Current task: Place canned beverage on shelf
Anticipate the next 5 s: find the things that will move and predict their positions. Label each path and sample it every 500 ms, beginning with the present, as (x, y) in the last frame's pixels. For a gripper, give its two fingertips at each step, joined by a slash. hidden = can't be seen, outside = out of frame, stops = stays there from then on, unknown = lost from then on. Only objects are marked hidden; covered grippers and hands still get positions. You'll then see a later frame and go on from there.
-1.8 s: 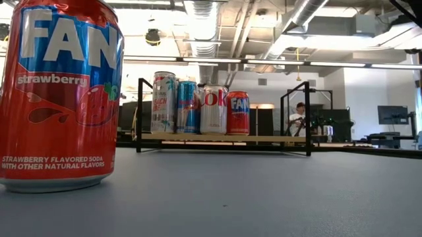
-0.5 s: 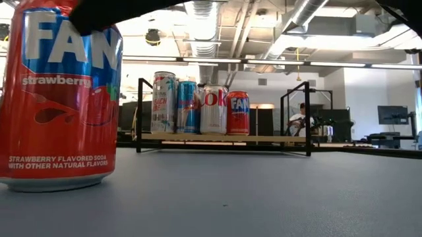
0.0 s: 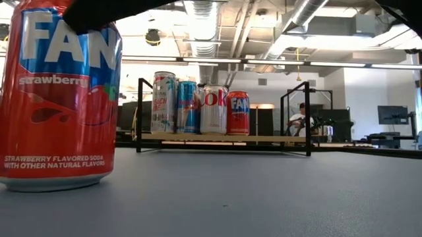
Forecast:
red strawberry Fanta can: (60, 93) (92, 104) (130, 114) (175, 118) (204, 110) (221, 104) (239, 100) (257, 96) (263, 98) (260, 105) (258, 109)
robot's left gripper: outside outside outside outside outside outside outside outside (102, 11)/(79, 7) (104, 12)/(83, 9) (108, 15)/(91, 13)
robot's right gripper: (84, 30)/(60, 33) (106, 68)/(104, 67) (169, 85)/(165, 86) (190, 94)/(184, 93) (232, 86)/(222, 80) (229, 85)/(217, 78) (239, 70)/(233, 66) (285, 71)/(275, 66) (276, 91)/(260, 86) (270, 90)/(255, 85) (268, 93)/(254, 88)

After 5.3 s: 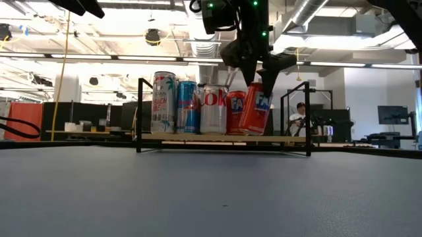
red strawberry Fanta can: (256, 109) (255, 109) (251, 110) (250, 110) (250, 110) (249, 110) (247, 110) (246, 110) (246, 110) (247, 110) (243, 110)
robot's left gripper: (108, 15)/(91, 13) (109, 15)/(91, 12) (115, 19)/(101, 18) (115, 19)/(101, 19) (116, 19)/(101, 19) (117, 18)/(104, 18) (116, 19)/(103, 20) (116, 19)/(103, 20) (116, 19)/(103, 20) (116, 19)/(103, 20) (113, 10)/(101, 5)
robot's right gripper: (266, 94)/(252, 89) (265, 96)/(251, 89) (260, 91)/(246, 83) (256, 68)/(248, 60) (268, 74)/(272, 73) (264, 107)/(264, 106) (251, 114)/(251, 114) (250, 103)/(250, 103) (240, 103)/(240, 103) (253, 81)/(253, 81) (267, 94)/(267, 94)

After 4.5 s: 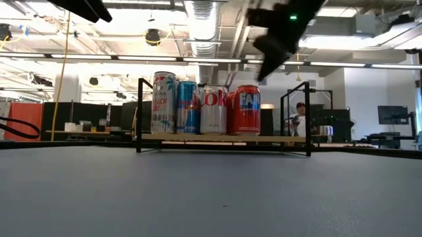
robot's left gripper: (116, 19)/(103, 20) (113, 10)/(101, 5) (112, 9)/(100, 5) (114, 1)/outside outside outside outside outside outside outside outside
robot's right gripper: (253, 81)/(253, 81) (267, 94)/(267, 94) (256, 101)/(256, 101) (267, 58)/(267, 58) (293, 3)/(293, 3) outside (326, 2)/(326, 2) outside outside outside (321, 45)/(321, 45)

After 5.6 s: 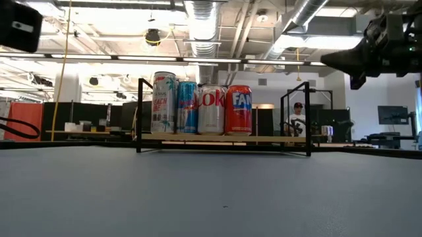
robot's left gripper: outside outside (8, 25)/outside (22, 32)/outside stops
robot's right gripper: (319, 59)/(319, 59) (319, 69)/(319, 69) (320, 78)/(320, 78) (321, 82)/(321, 82) stops

